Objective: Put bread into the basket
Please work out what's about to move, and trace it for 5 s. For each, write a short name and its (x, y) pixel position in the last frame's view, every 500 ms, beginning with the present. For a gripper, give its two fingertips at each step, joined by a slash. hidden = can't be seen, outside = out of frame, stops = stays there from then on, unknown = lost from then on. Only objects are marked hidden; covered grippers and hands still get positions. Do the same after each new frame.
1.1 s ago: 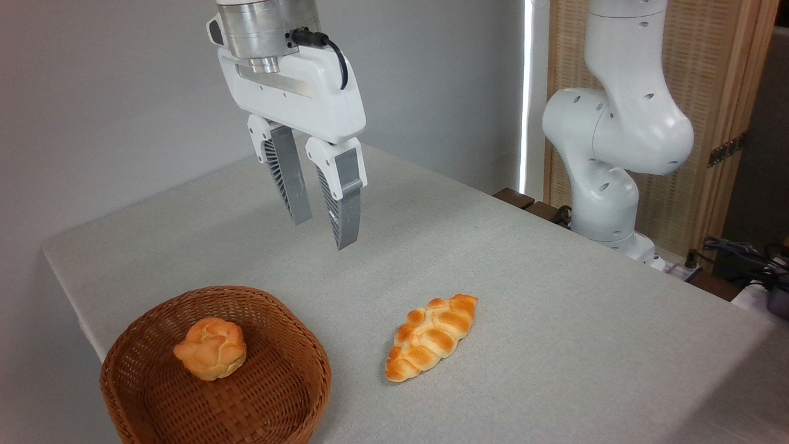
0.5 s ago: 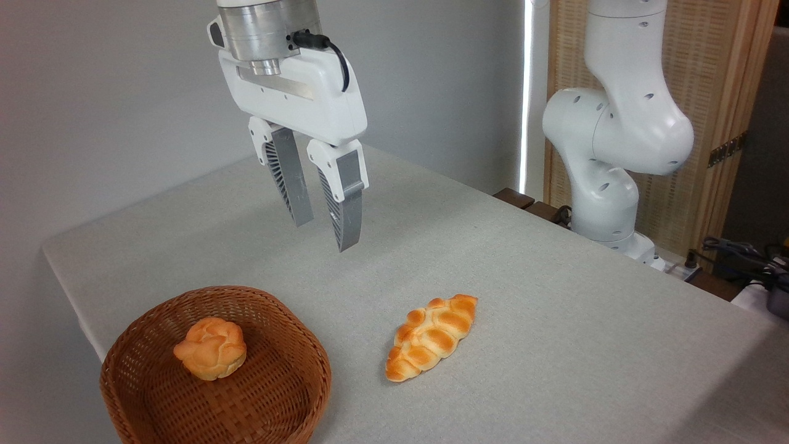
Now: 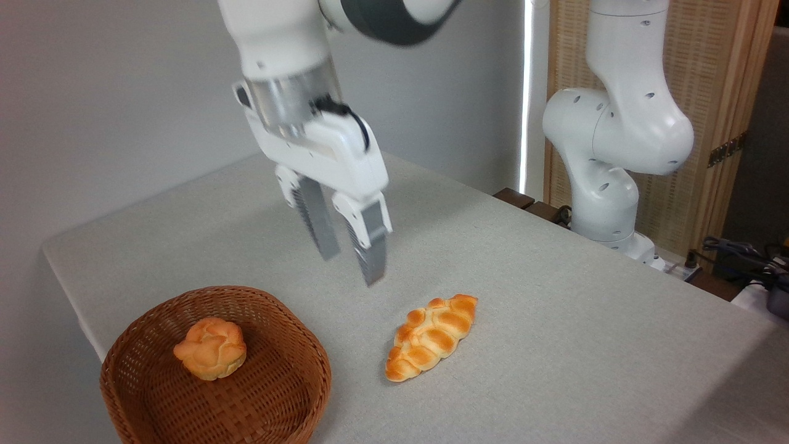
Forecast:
long braided bread: (432, 337) (432, 337) (430, 335) (428, 333) (428, 331) (428, 328) (365, 273) (229, 347) (217, 361) (218, 389) (220, 405)
robot gripper: (332, 257)/(375, 282) (391, 287)/(434, 310) (408, 306)/(451, 329) (417, 322)/(460, 345) (419, 323)/(455, 341) (423, 322)/(445, 334) (359, 268)/(382, 279) (239, 338)/(250, 354) (224, 355)/(233, 374) (223, 352)/(236, 382) (238, 318)/(262, 355)

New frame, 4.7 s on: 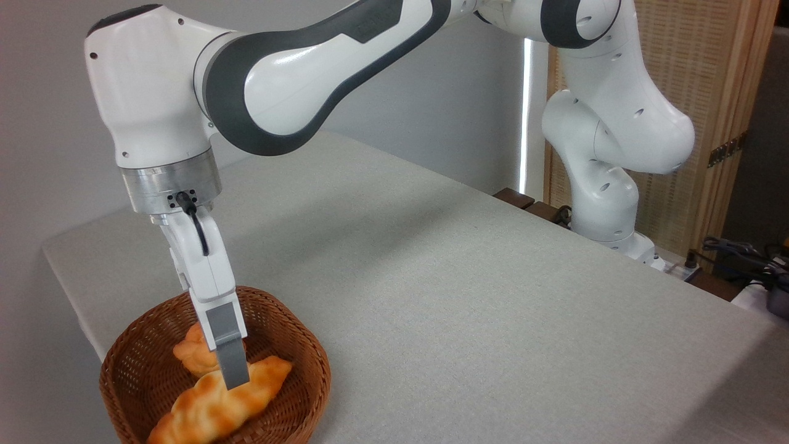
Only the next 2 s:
robot gripper: (221, 347)/(238, 386) (249, 298)/(279, 335) (278, 250)/(320, 284) (305, 230)/(349, 261) (308, 228)/(351, 259)

